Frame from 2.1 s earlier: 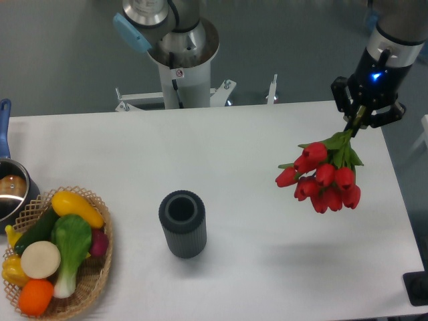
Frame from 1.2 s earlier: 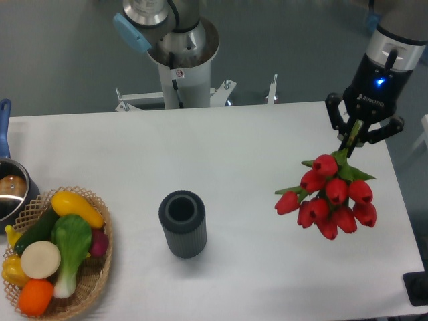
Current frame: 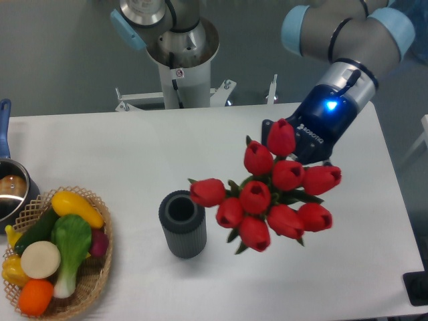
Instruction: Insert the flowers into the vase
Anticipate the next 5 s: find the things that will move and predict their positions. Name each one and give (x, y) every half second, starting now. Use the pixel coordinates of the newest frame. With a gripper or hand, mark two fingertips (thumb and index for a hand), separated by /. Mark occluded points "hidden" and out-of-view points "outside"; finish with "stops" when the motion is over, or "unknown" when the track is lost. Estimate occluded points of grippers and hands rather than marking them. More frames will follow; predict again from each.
red tulip bouquet: (265, 188) (230, 175) (216, 168) (208, 160) (209, 158) (206, 161) (200, 170) (196, 176) (192, 180) (189, 185) (187, 188)
gripper: (267, 200)/(258, 193) (227, 194)/(219, 186) (197, 198)/(190, 189) (198, 186)/(192, 178) (204, 184)/(198, 176) (202, 185)/(196, 177) (199, 190)/(192, 182) (196, 192)/(190, 185) (189, 197)/(183, 189) (187, 197)/(181, 189) (185, 198)/(180, 191)

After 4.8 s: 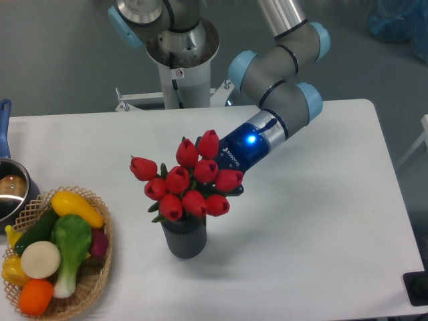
red tulip bouquet: (187, 187) (187, 192) (185, 191) (185, 193) (184, 195) (182, 198) (180, 201) (180, 203) (181, 204) (173, 207) (165, 207)
gripper: (186, 197)/(180, 190) (188, 200)/(182, 193) (189, 202)/(183, 195) (188, 202)/(182, 195) (186, 203)/(181, 196) (184, 208)/(178, 201) (183, 208)/(177, 201) (182, 209)/(176, 201) (182, 210)/(177, 203) (184, 212)/(177, 202) (185, 212)/(176, 201)

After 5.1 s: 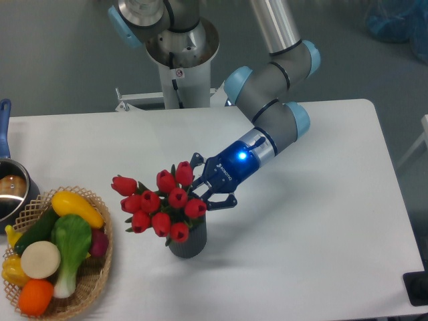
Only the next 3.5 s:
red tulip bouquet: (163, 207) (165, 204) (166, 201) stops
human hand: outside outside outside outside outside outside (180, 313)/(185, 300) (181, 288)/(203, 269)
gripper: (185, 212)/(176, 201) (185, 212)/(175, 200) (190, 213)/(177, 197) (210, 214)/(182, 182) (221, 201)/(189, 170) (247, 188)/(213, 163) (311, 147)/(271, 133) (353, 101)/(309, 96)

